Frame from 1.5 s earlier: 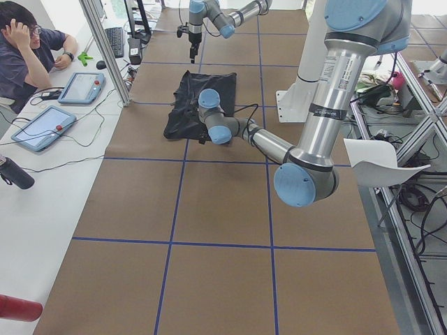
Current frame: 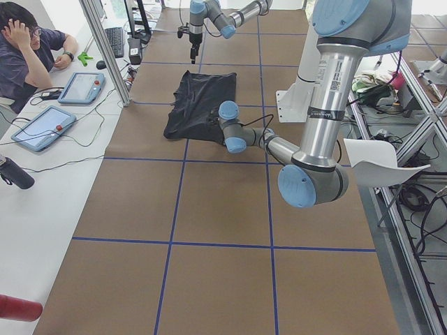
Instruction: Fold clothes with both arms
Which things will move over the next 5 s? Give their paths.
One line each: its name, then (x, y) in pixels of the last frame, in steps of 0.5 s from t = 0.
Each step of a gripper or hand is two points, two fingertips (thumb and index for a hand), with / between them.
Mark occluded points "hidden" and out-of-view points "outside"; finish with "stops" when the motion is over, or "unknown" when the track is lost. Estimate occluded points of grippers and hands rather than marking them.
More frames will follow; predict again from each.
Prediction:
black garment: (202, 107) (202, 107) (200, 110) (196, 114) (188, 117) (183, 119) (179, 122) stops
hand on the left: (28, 29)/(20, 21) (29, 29)/(21, 21) (30, 30)/(22, 21) (32, 31)/(24, 22) (35, 30)/(28, 23) (37, 29)/(30, 23) stops
robot's left gripper: (225, 144)/(229, 133) (227, 139)/(227, 138) (224, 140)/(224, 139) (200, 150)/(200, 150) (165, 153)/(166, 152) (139, 150)/(139, 150) (133, 150)/(139, 143) (141, 157)/(152, 144) stops
robot's right gripper: (194, 63)/(196, 55) (194, 63)/(197, 56) (194, 64)/(197, 56) (195, 64)/(197, 57) (195, 65)/(198, 58) (195, 66)/(198, 58) (196, 72)/(198, 65) (184, 90)/(188, 83) (180, 100)/(185, 93) (182, 102)/(185, 96) (183, 101)/(184, 98)

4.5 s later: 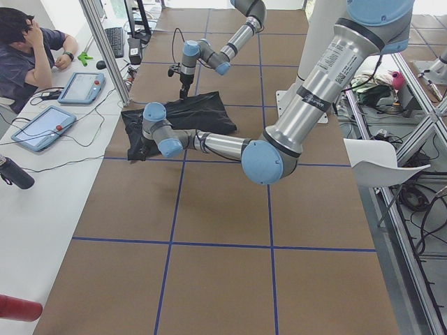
black garment: (177, 124) (178, 123) (180, 121) (183, 119) (188, 115) (192, 111) stops
hand on the left: (38, 27)/(31, 20) (39, 28)/(31, 21) (40, 29)/(31, 22) (39, 30)/(29, 23) (35, 30)/(25, 25) (31, 31)/(22, 26) stops
robot's right gripper: (182, 102)/(185, 96) (183, 100)/(184, 99) (185, 99)/(185, 99) (194, 93)/(194, 92) (206, 88)/(206, 88) (208, 88)/(208, 87) (205, 90)/(208, 84) (217, 93)/(217, 83) (234, 93)/(229, 82) (235, 94)/(229, 85) (235, 93)/(232, 89)

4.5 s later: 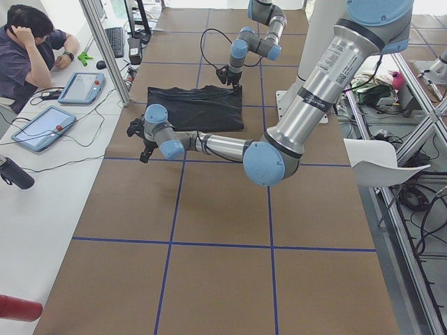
hand on the left: (29, 31)/(20, 27) (29, 31)/(20, 27) (30, 31)/(20, 27) (31, 31)/(21, 27) (52, 40)/(50, 42) (72, 50)/(78, 57) stops
hand on the right: (57, 60)/(54, 66) (57, 60)/(54, 66) (57, 60)/(54, 66) (57, 60)/(54, 66) (60, 60)/(59, 66) (63, 60)/(64, 67) (63, 60)/(64, 67) (63, 61)/(64, 68) (63, 60)/(64, 67) stops
robot's left gripper: (146, 161)/(155, 147) (146, 161)/(155, 147) (146, 161)/(155, 147) (146, 161)/(155, 147) (146, 161)/(155, 147) (146, 161)/(155, 147) (146, 160)/(155, 146) (146, 160)/(155, 146) (149, 154)/(157, 140) (185, 143)/(189, 127) (223, 128)/(223, 112)
robot's right gripper: (235, 94)/(229, 85) (235, 93)/(232, 89) (236, 93)/(233, 90) (234, 93)/(232, 90) (233, 91)/(233, 91) (233, 89)/(233, 89) (239, 81)/(239, 81) (240, 81)/(239, 80) (233, 80)/(230, 72) (226, 79)/(225, 70) (223, 77)/(223, 69)

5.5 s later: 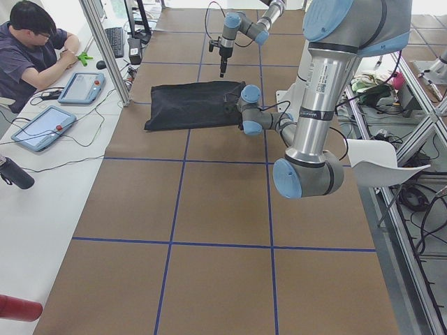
robot's left gripper: (239, 126)/(237, 111) (246, 123)/(244, 109) (247, 120)/(245, 111) (247, 120)/(245, 112) (247, 121)/(245, 114) (246, 117)/(246, 116) (249, 113)/(249, 113) stops
robot's right gripper: (221, 76)/(222, 69) (221, 76)/(221, 69) (221, 76)/(222, 69) (221, 76)/(222, 69) (221, 76)/(222, 69) (222, 77)/(222, 69) (229, 81)/(230, 74) (232, 86)/(233, 79) (230, 88)/(231, 81) (228, 91)/(230, 84) (228, 91)/(230, 86)

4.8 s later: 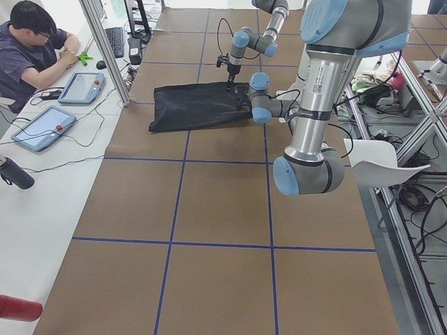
black garment: (200, 105) (200, 105) (203, 105) (211, 103) (215, 102) (214, 101) (212, 100) (206, 100) (201, 100) (199, 100) (197, 100)
robot's left gripper: (252, 112)/(252, 112) (252, 112)/(252, 112) (252, 112)/(252, 112) (255, 106)/(255, 106) (264, 95)/(264, 95) (250, 96)/(250, 95) (223, 97)/(223, 97) (195, 96)/(195, 96) (180, 101)/(180, 101) (175, 101)/(175, 101) (171, 104)/(171, 103)
robot's right gripper: (228, 91)/(230, 85) (229, 89)/(229, 88) (230, 87)/(230, 87) (242, 82)/(242, 82) (257, 74)/(257, 74) (246, 73)/(246, 72) (227, 76)/(227, 76) (215, 74)/(215, 74) (203, 77)/(203, 77) (197, 81)/(197, 80) (196, 81)/(196, 81)

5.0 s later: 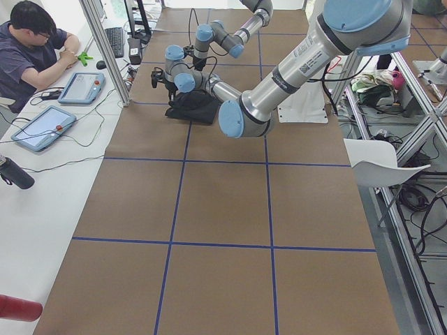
black garment: (197, 100) (196, 100) (195, 100) (195, 100) (195, 99) (195, 99) (193, 98) (188, 97) stops
robot's left gripper: (171, 103)/(171, 103) (163, 104)/(163, 96) (163, 113)/(167, 99) (165, 119)/(169, 105) stops
robot's right gripper: (196, 81)/(196, 81) (190, 79)/(193, 75) (192, 76)/(196, 69) (211, 87)/(212, 77) (215, 93)/(214, 82) (208, 97)/(209, 95) (197, 87)/(197, 87) (191, 84)/(191, 81) (190, 87)/(191, 78) (178, 87)/(179, 82) (163, 80)/(163, 80)

